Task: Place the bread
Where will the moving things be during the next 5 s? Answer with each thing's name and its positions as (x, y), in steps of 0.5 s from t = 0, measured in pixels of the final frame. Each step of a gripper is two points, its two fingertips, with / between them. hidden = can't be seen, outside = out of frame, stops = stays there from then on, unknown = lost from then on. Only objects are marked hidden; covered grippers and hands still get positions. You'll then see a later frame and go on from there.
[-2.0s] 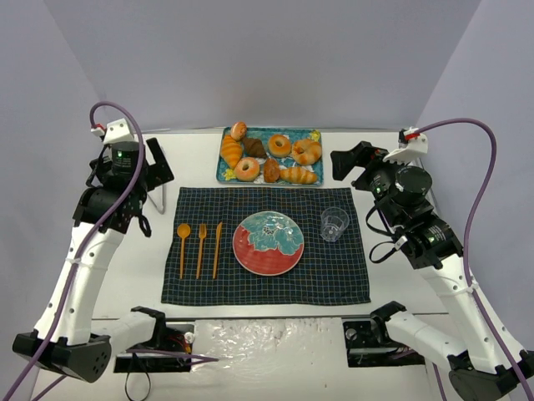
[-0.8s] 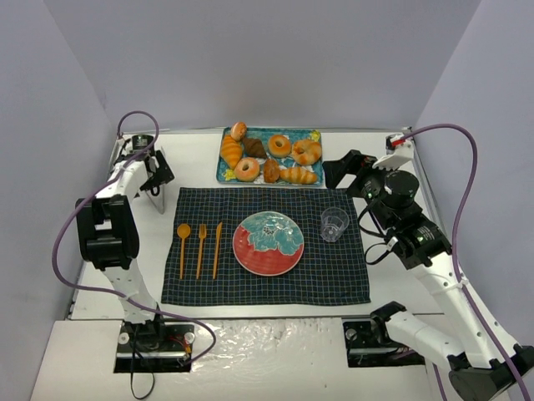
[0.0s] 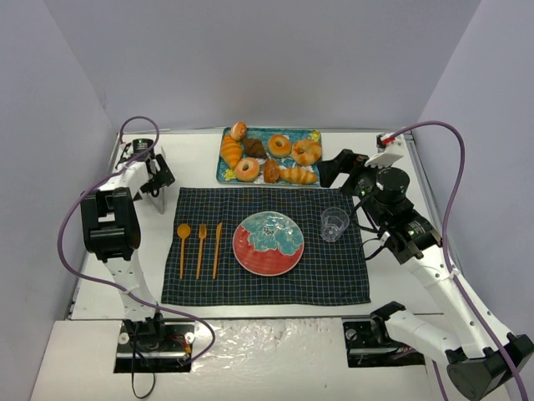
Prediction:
metal tongs: (151, 179) (151, 179) (151, 179) (153, 178) (153, 178) (157, 174) (159, 170) (159, 166) (163, 164) (175, 156) (197, 156)
left gripper: (131, 165)/(159, 155) (133, 167)/(161, 158) (134, 167)/(159, 158) (141, 165)/(155, 159) (143, 164)/(155, 159) (145, 158)/(156, 153) (146, 153)/(155, 148) (149, 147)/(159, 143) (154, 144)/(162, 141) (168, 136)/(177, 134) (189, 139)/(198, 140)

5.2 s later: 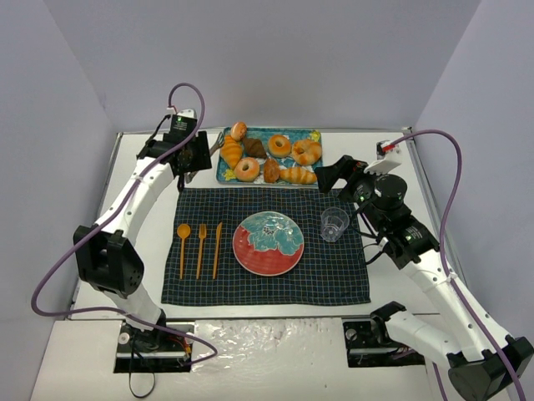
metal tongs: (204, 156) (227, 163) (233, 171) (237, 174) (238, 177) (239, 178) (239, 180) (239, 181) (240, 182) (240, 183) (237, 178)
left gripper: (196, 140)/(205, 142) (219, 148)/(228, 153) (228, 157)/(237, 162) (232, 161)/(241, 168) (234, 164)/(244, 172) (236, 167)/(245, 175) (237, 169)/(246, 176) (238, 170)/(247, 177) (238, 171)/(247, 177) (239, 172)/(247, 177) (235, 167)/(243, 172)

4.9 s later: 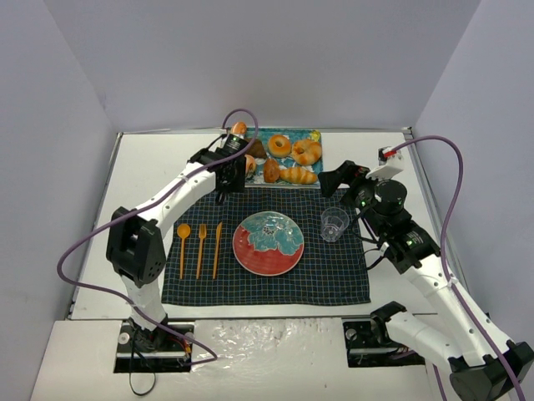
metal tongs: (237, 179) (237, 177) (246, 202) (255, 235) (257, 248) (259, 249) (259, 249) (257, 237) (218, 177) (181, 154) (150, 155)
pale sugared bagel: (244, 165) (246, 160) (261, 179) (274, 211) (277, 222) (278, 224) (277, 227) stops
left gripper: (235, 168)/(244, 173) (235, 166)/(243, 171) (244, 190)/(252, 197) (255, 224)/(262, 232) (258, 236)/(265, 244) (260, 237)/(267, 246) (260, 236)/(269, 247) (258, 224)/(265, 233) (215, 160)/(224, 164) (177, 136)/(186, 137) (149, 140)/(159, 137)
right gripper: (326, 196)/(343, 203) (326, 196)/(343, 203) (325, 195)/(342, 202) (325, 195)/(341, 201) (325, 195)/(341, 201) (325, 195)/(341, 201) (325, 195)/(341, 201) (325, 194)/(341, 201) (323, 192)/(338, 198) (319, 188)/(335, 195) (318, 189)/(335, 195)

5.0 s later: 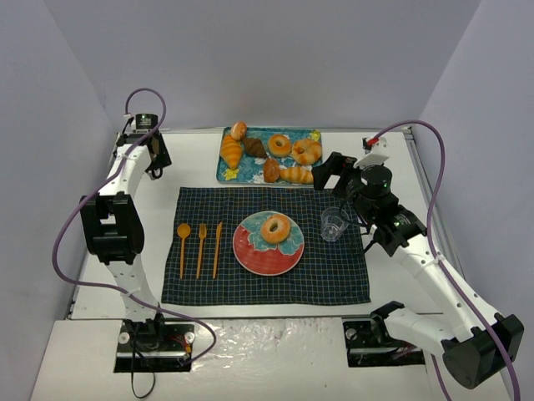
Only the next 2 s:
metal tongs: (150, 155) (149, 167) (151, 176) stops
left gripper: (149, 140)/(159, 137) (140, 150)/(159, 145) (134, 154)/(168, 147) (136, 145)/(179, 136) (138, 136)/(191, 126)
right gripper: (318, 189)/(335, 195) (319, 191)/(335, 197) (321, 190)/(338, 197) (325, 185)/(342, 192) (328, 181)/(347, 188)

